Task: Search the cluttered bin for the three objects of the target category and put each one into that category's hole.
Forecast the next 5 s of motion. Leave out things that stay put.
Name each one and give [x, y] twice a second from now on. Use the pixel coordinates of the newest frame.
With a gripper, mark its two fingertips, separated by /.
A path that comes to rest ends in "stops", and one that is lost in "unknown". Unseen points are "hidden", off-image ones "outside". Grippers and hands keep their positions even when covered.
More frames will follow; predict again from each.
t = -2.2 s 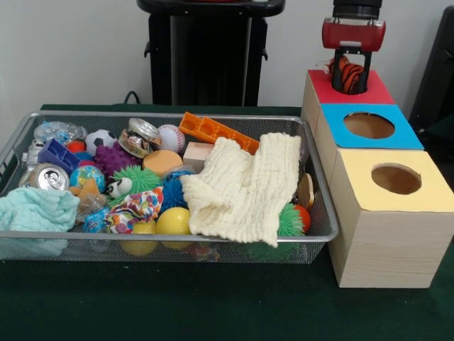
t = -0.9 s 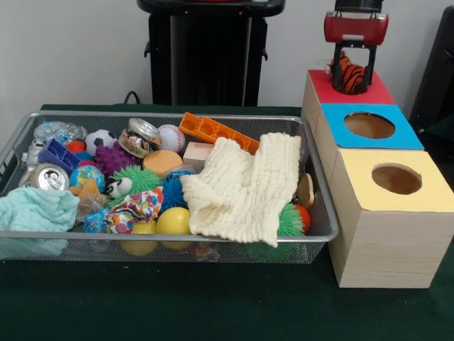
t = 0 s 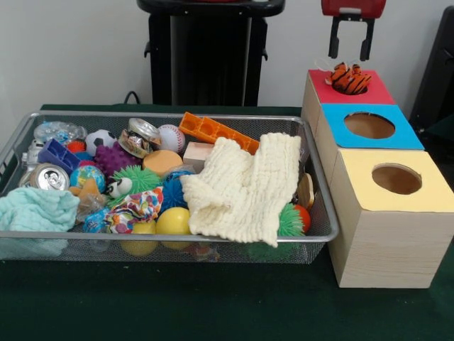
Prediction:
orange striped tiger plush toy: [349, 80] [349, 80] [349, 80] [348, 79] [348, 78] [348, 80] [348, 82] [348, 83] [349, 85] stops
gripper: [355, 58]/[332, 56] [356, 57]/[333, 55] [352, 62]/[330, 59] [341, 74]/[320, 71] [342, 74]/[321, 71] [342, 73]/[321, 70] [341, 75]/[320, 71] [343, 73]/[321, 69] [347, 75]/[325, 71] [351, 80]/[329, 76] [346, 93]/[323, 89]

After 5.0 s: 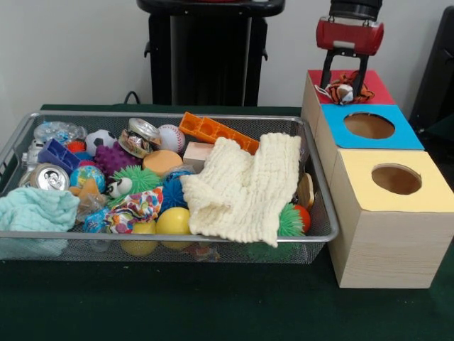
orange striped tiger plush toy: [348, 89] [348, 89] [348, 90] [348, 90] [346, 89] [346, 88] [346, 88] [352, 82] [350, 73] [348, 74] [347, 75]
gripper: [346, 93]/[323, 89] [345, 99]/[322, 95] [345, 98]/[322, 96] [346, 98]/[322, 95] [342, 97]/[324, 95] [336, 96]/[331, 96] [336, 96]/[332, 96] [344, 89]/[340, 88] [342, 78]/[338, 77] [338, 79]/[334, 78] [337, 80]/[333, 79]

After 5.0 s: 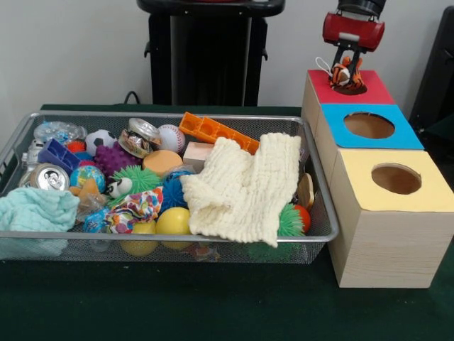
gripper: [337, 80]/[333, 79] [333, 81]/[329, 80] [333, 82]/[329, 81] [334, 82]/[330, 81] [334, 83]/[330, 83] [335, 86]/[331, 85] [337, 88]/[333, 87] [343, 89]/[333, 87] [352, 90]/[329, 87] stops

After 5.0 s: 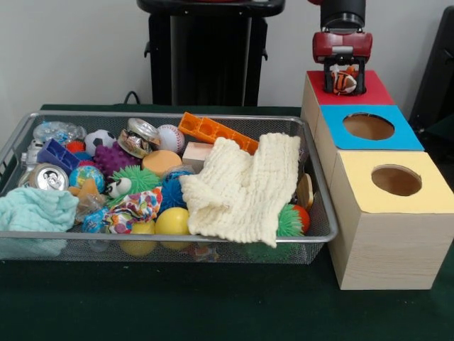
gripper: [351, 89]/[329, 88] [351, 88]/[328, 88] [351, 88]/[328, 88] [350, 88]/[327, 88] [351, 88]/[328, 88] [350, 88]/[327, 88] [349, 85]/[326, 84] [342, 79]/[320, 77] [340, 78]/[318, 76] [341, 78]/[319, 76] [348, 77]/[325, 75]

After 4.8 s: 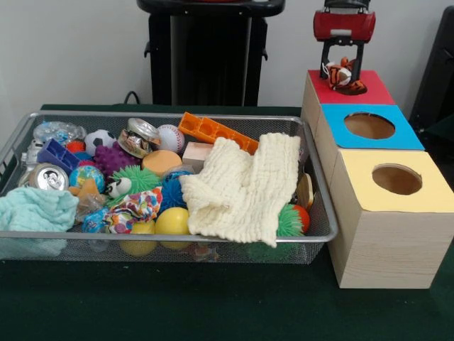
orange striped tiger plush toy: [343, 75] [345, 76] [348, 78] [351, 82] [351, 82] [351, 82] [351, 82] [351, 83] [350, 84] [348, 85] [347, 88]
gripper: [346, 78]/[324, 76] [351, 76]/[329, 74] [355, 73]/[332, 71] [358, 70]/[336, 68] [361, 67]/[338, 66] [358, 67]/[342, 66] [353, 66]/[353, 66] [350, 68]/[350, 68] [341, 77]/[341, 77] [339, 88]/[339, 88] [340, 96]/[340, 96]

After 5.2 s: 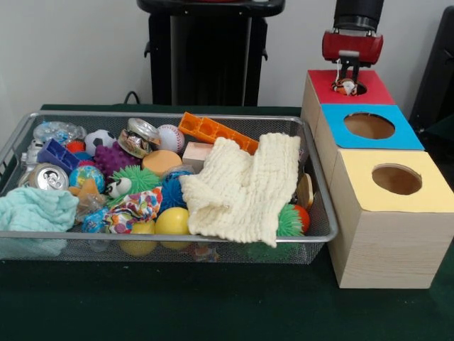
gripper: [340, 96]/[340, 96] [345, 87]/[345, 87] [346, 68]/[346, 68] [348, 63]/[348, 63] [343, 69]/[343, 69] [341, 68]/[341, 68] [330, 65]/[330, 65] [324, 62]/[324, 62] [321, 62]/[321, 62] [307, 65]/[307, 65] [297, 69]/[297, 69]

